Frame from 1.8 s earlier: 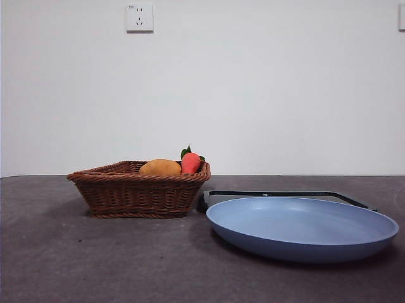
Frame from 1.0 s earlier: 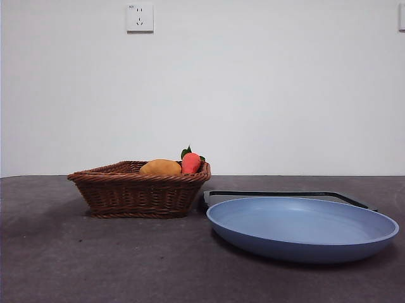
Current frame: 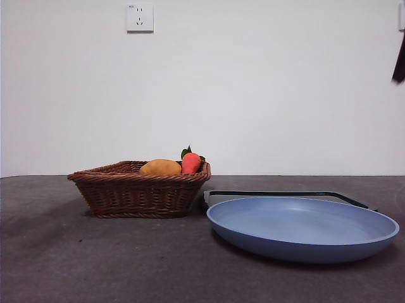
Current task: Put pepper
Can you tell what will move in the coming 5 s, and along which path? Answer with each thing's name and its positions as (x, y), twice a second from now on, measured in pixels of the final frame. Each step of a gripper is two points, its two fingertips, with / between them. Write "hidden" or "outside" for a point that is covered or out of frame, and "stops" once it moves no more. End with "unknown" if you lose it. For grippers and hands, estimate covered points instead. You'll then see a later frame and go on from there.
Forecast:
blue plate: (302, 229) (303, 229) (298, 229) (309, 172) (345, 92) (354, 71) (354, 70) (355, 71) (344, 108) (330, 128) (320, 140)
green pepper: hidden hidden hidden hidden hidden hidden hidden hidden (163, 83) (230, 103) (298, 125)
left gripper: outside outside outside (34, 63)/(72, 37) (114, 118)/(150, 109) (133, 177)/(171, 173) (130, 198)/(168, 195) (139, 187)/(159, 185) (152, 101)/(177, 103) (218, 108)/(248, 111) (279, 131)/(314, 135)
right gripper: (395, 83)/(404, 82) (355, 188)/(389, 192) (355, 221)/(370, 222) (371, 161)/(379, 162) outside outside outside outside outside outside (383, 138)/(391, 143)

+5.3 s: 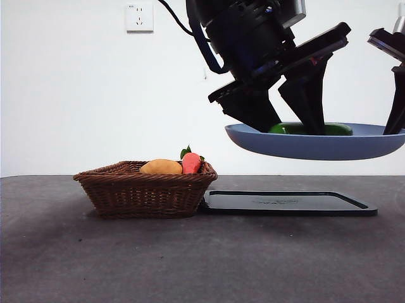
blue plate: (320, 141) (326, 151) (308, 152) (293, 187) (292, 193) stops
green pepper: (310, 131) (315, 141) (301, 146) (290, 184) (289, 189) stops
left gripper: (281, 135)/(320, 139) (286, 93)/(319, 80) outside outside outside outside outside outside outside outside outside
right gripper: (383, 139)/(391, 143) (396, 143)/(403, 148) (367, 145)/(374, 150) (345, 185)/(350, 189) (344, 153)/(357, 159) outside outside outside outside outside outside

